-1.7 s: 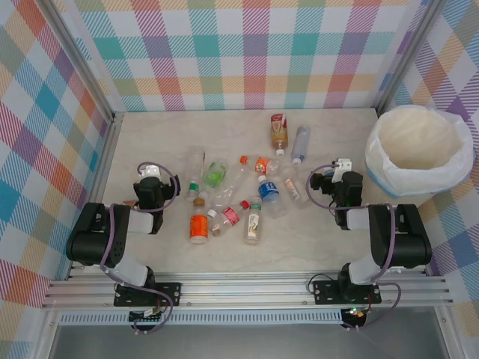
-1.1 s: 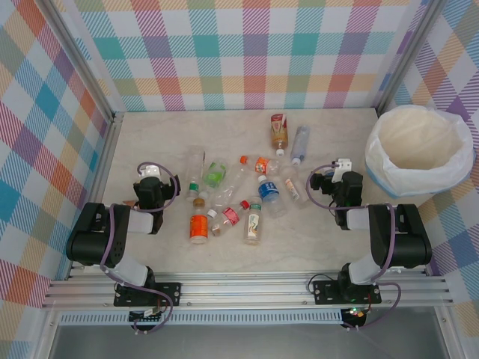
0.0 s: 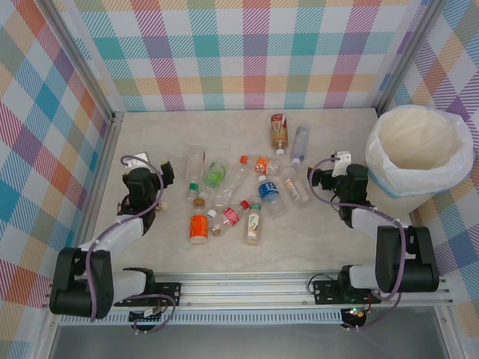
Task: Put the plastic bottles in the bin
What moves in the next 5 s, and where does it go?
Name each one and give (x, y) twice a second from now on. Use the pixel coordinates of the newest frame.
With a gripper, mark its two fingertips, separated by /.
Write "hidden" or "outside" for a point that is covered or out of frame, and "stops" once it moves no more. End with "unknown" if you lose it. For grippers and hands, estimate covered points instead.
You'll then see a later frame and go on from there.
blue-label water bottle: (333, 186) (333, 186) (333, 186) (333, 186) (333, 186) (333, 186) (333, 186) (333, 186) (320, 183) (300, 176) (300, 176)
bin with white liner: (415, 158) (415, 158) (415, 158) (415, 158) (415, 158) (415, 158) (415, 158) (410, 158) (398, 159) (391, 159) (391, 159)
robot's left gripper: (137, 171)/(164, 164) (145, 179)/(165, 162) (161, 186)/(178, 168) (160, 189)/(178, 172) (159, 185)/(176, 168) (159, 176)/(175, 158) (166, 168)/(181, 150) (164, 172)/(180, 154) (163, 175)/(179, 157) (163, 175)/(179, 157) (168, 174)/(184, 156)
robot's right gripper: (312, 167)/(337, 164) (298, 168)/(318, 167) (285, 182)/(304, 183) (292, 183)/(304, 184) (301, 152)/(315, 151) (390, 111)/(409, 115) (423, 131)/(441, 136) (388, 132)/(412, 140) (365, 128)/(386, 137) (403, 124)/(435, 142) (418, 152)/(449, 172)

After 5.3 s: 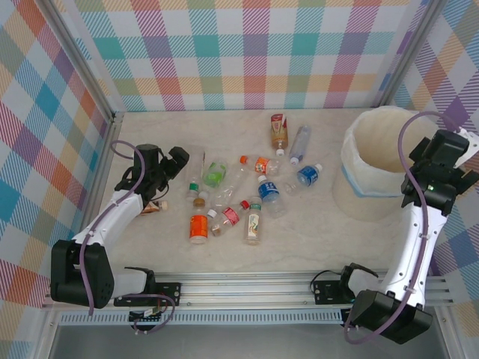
brown coffee bottle: (144, 207) (144, 207) (144, 207) (144, 207) (144, 207) (144, 207) (147, 200) (182, 172) (204, 162) (223, 158) (229, 155)
blue-label water bottle: (304, 179) (314, 189) (323, 193) stops
robot's left gripper: (169, 174)/(184, 156) (173, 173)/(188, 155) (161, 180)/(180, 162) (119, 206)/(136, 184) (122, 221)/(126, 195) (130, 222)/(130, 204) (134, 204)/(137, 192) (171, 156)/(177, 146) (208, 146)/(217, 140) (223, 148)/(232, 144) (225, 148)/(236, 140)
robot's right gripper: (435, 149)/(467, 171) (452, 163)/outside (423, 135)/(455, 154) (339, 138)/(359, 139) (291, 154)/(307, 143) (279, 166)/(295, 152) (275, 161)/(291, 149) (247, 164)/(263, 162) (225, 177)/(239, 175) (221, 182)/(229, 174) (225, 180)/(229, 177)

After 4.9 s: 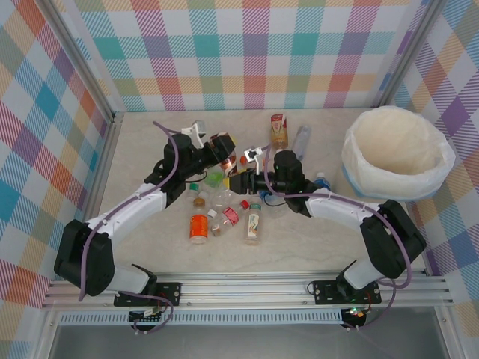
brown coffee bottle: (227, 156) (237, 153) (315, 102) (390, 96) (371, 153) hidden hidden hidden hidden hidden hidden
orange-label bottle with gold cap: (198, 223) (198, 223) (198, 223) (198, 223) (198, 223) (198, 223) (198, 223) (198, 223) (198, 219) (206, 210) (226, 199)
robot's left gripper: (226, 146)/(235, 141) (212, 147)/(227, 138) (190, 163)/(209, 154) (181, 186)/(202, 176) (180, 211)/(203, 200) (180, 234)/(203, 222) (183, 234)/(206, 226) (187, 235)/(207, 232) (189, 237)/(205, 235) (197, 223)/(210, 222) (233, 202)/(242, 203)
robot's right gripper: (224, 181)/(229, 178) (238, 174)/(244, 171) (305, 128)/(314, 126) (375, 118)/(388, 120) (377, 136)/(400, 140) (357, 128)/(386, 132) (286, 142)/(310, 131) (277, 139)/(302, 129) (280, 139)/(306, 130) (278, 149)/(300, 150) (250, 163)/(264, 169)

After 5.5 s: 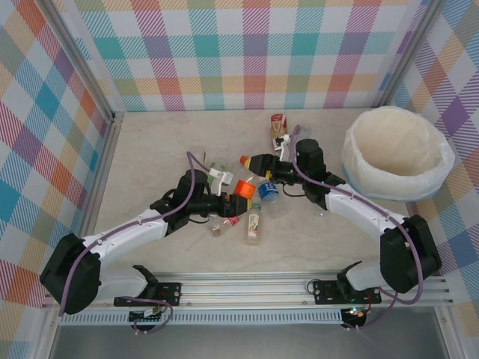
orange-label bottle with gold cap: (245, 188) (246, 188) (260, 184) (314, 137) (367, 117) hidden hidden (357, 160) hidden hidden hidden
blue-label water bottle: (321, 194) (321, 194) (321, 194) (321, 194) (321, 194) (321, 194) (321, 194) (317, 194) (289, 197) stops
bin with white liner: (394, 159) (394, 159) (394, 159) (394, 159) (394, 159) (394, 159) (394, 159) (384, 161) (373, 162) stops
robot's left gripper: (242, 203)/(251, 204) (243, 202)/(253, 204) (231, 192)/(248, 196) (193, 191)/(218, 187) (184, 192)/(210, 185) (180, 194)/(205, 184) (181, 195)/(205, 185) (182, 197)/(206, 186) (181, 201)/(204, 189) (181, 201)/(203, 188) (180, 205)/(201, 191)
robot's right gripper: (246, 164)/(254, 168) (249, 162)/(253, 165) (264, 155)/(271, 156) (313, 115)/(324, 115) (384, 82)/(399, 85) (396, 111)/(410, 114) (375, 141)/(395, 142) (350, 130)/(379, 127) (287, 148)/(308, 136) (275, 184)/(297, 181) (285, 197)/(304, 195)

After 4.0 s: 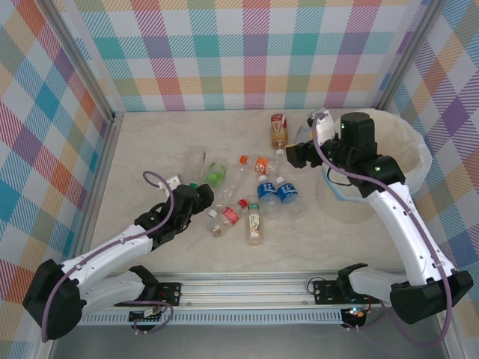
orange-label bottle with gold cap: hidden hidden hidden (352, 162) (352, 162) (352, 162) (354, 164) (355, 165) (361, 168) hidden hidden
blue-label water bottle: (289, 197) (289, 197) (289, 196) (290, 196) (291, 171) (296, 139) (350, 121) (370, 125) hidden hidden hidden
robot's left gripper: (181, 201)/(204, 189) (181, 201)/(203, 188) (180, 205)/(201, 191) (178, 205)/(199, 190) (180, 206)/(200, 191) (180, 206)/(201, 192) (180, 207)/(201, 192) (181, 206)/(203, 194) (195, 207)/(219, 202) (210, 213)/(234, 220) (212, 224)/(231, 233)
robot's right gripper: (287, 147)/(309, 136) (274, 183)/(297, 180) (285, 197)/(303, 194) (285, 196)/(300, 193) (286, 178)/(302, 175) (287, 148)/(304, 143) (338, 122)/(358, 122) (364, 130)/(383, 134) (346, 131)/(371, 137) (316, 135)/(341, 130) (280, 150)/(301, 136)

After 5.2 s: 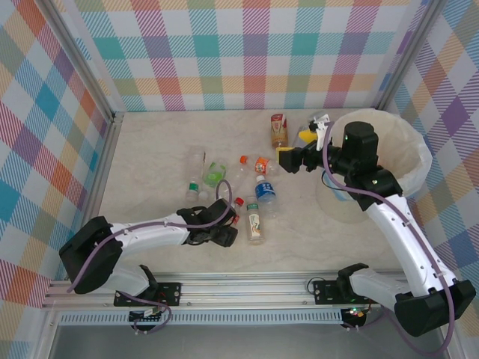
red-label bottle with red cap: (230, 219) (231, 211) (231, 203) (243, 196) (254, 189) (261, 185) (264, 182) (285, 154) hidden hidden hidden
robot's left gripper: (213, 225)/(230, 234) (212, 223)/(226, 229) (215, 212)/(229, 217) (234, 202)/(248, 208) (248, 195)/(261, 201) (250, 195)/(263, 200) (245, 194)/(267, 202) (225, 192)/(249, 197) (223, 196)/(247, 199) (223, 199)/(248, 201) (224, 199)/(248, 202)
robot's right gripper: (277, 150)/(298, 135) (274, 148)/(295, 134) (276, 146)/(298, 139) (266, 154)/(284, 152) (258, 163)/(275, 163) (262, 165)/(270, 166) (265, 161)/(270, 161) (285, 138)/(292, 136) (321, 104)/(332, 100) (391, 98)/(403, 97) (384, 126)/(395, 125)

